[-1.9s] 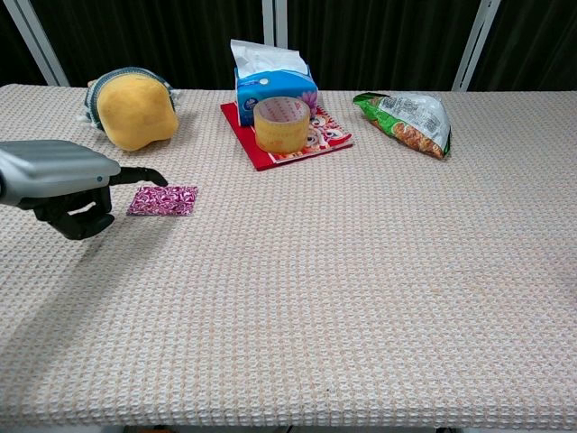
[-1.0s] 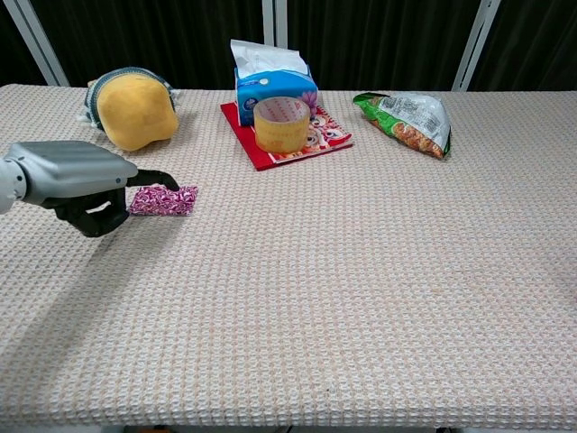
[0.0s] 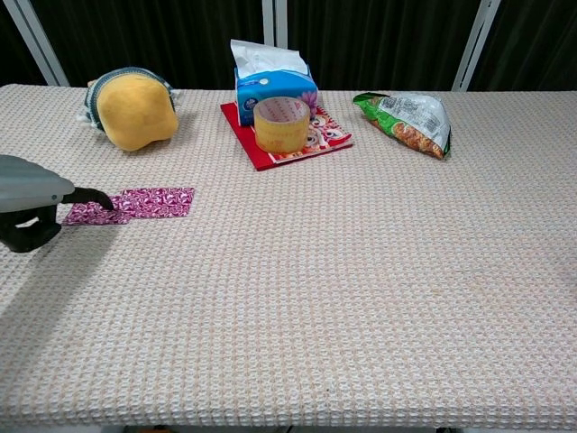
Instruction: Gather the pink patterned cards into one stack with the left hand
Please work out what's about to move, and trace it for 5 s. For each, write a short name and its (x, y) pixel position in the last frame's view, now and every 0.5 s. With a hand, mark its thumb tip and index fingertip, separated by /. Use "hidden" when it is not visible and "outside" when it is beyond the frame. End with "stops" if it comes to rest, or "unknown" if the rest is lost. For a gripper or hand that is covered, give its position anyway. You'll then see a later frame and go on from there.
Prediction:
pink patterned card: (99, 210) (67, 210) (62, 210) (62, 210) hidden (62, 210) (62, 210) (62, 210) (62, 210) hidden hidden
pink patterned card: (148, 202) (148, 202) (148, 202) (144, 202) (146, 217) (149, 245) (142, 262) stops
left robot hand: (59, 226)/(112, 209) (24, 226)/(79, 208) (47, 204)/(103, 186) (86, 212)/(135, 197) (104, 230)/(154, 216) (102, 261)/(158, 244) (96, 262)/(150, 249) (105, 270)/(181, 189) (132, 280)/(176, 184) (130, 292)/(170, 211) (119, 290)/(161, 228)

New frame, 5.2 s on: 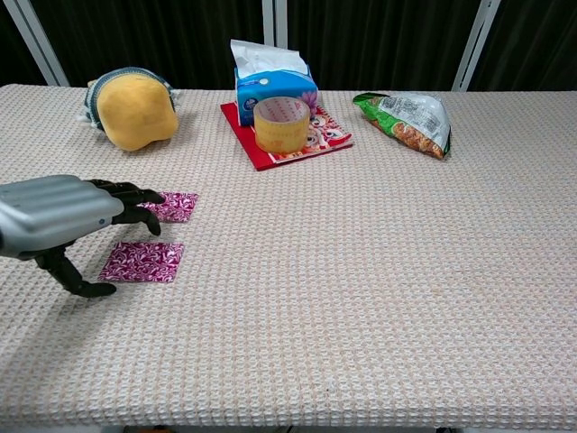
pink patterned card: (142, 262) (143, 262) (142, 264) (114, 237) (70, 197) (63, 196) (56, 205) (61, 208) stops
left robot hand: (115, 289)/(158, 235) (114, 282)/(151, 242) (112, 283)/(150, 242) (82, 256)/(120, 216) (38, 216)/(73, 178) (34, 214)/(66, 180) (25, 222)/(60, 189) (27, 225)/(69, 184) (59, 216)/(105, 167) (117, 226)/(163, 177) (133, 230)/(178, 181)

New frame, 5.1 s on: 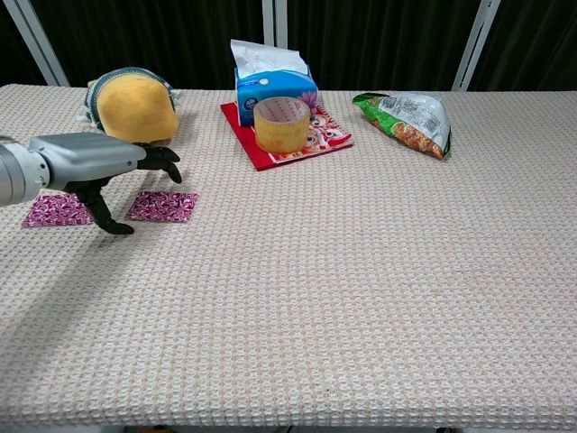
pink patterned card: (162, 207) (163, 206) (162, 206) (137, 196) (85, 187) (60, 199) (60, 204) (66, 204) stops
left robot hand: (133, 231)/(179, 182) (143, 226)/(181, 187) (144, 220)/(175, 191) (117, 207)/(143, 180) (66, 198)/(87, 171) (41, 212)/(63, 185) (40, 218)/(66, 187) (39, 218)/(73, 181) (37, 227)/(78, 175) (42, 231)/(85, 177) (50, 230)/(87, 184)

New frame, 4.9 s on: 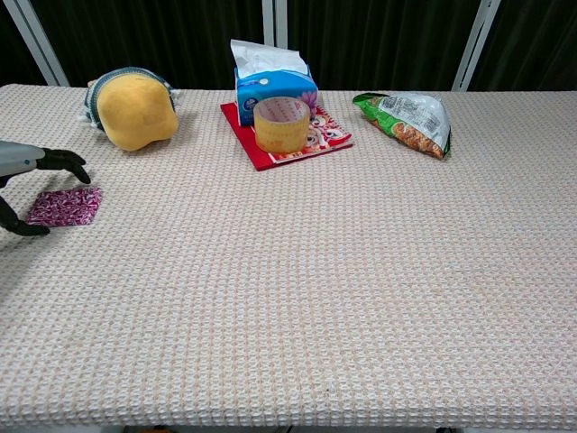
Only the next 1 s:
left robot hand: (49, 231)/(88, 182) (53, 227)/(83, 193) (52, 228)/(83, 194)

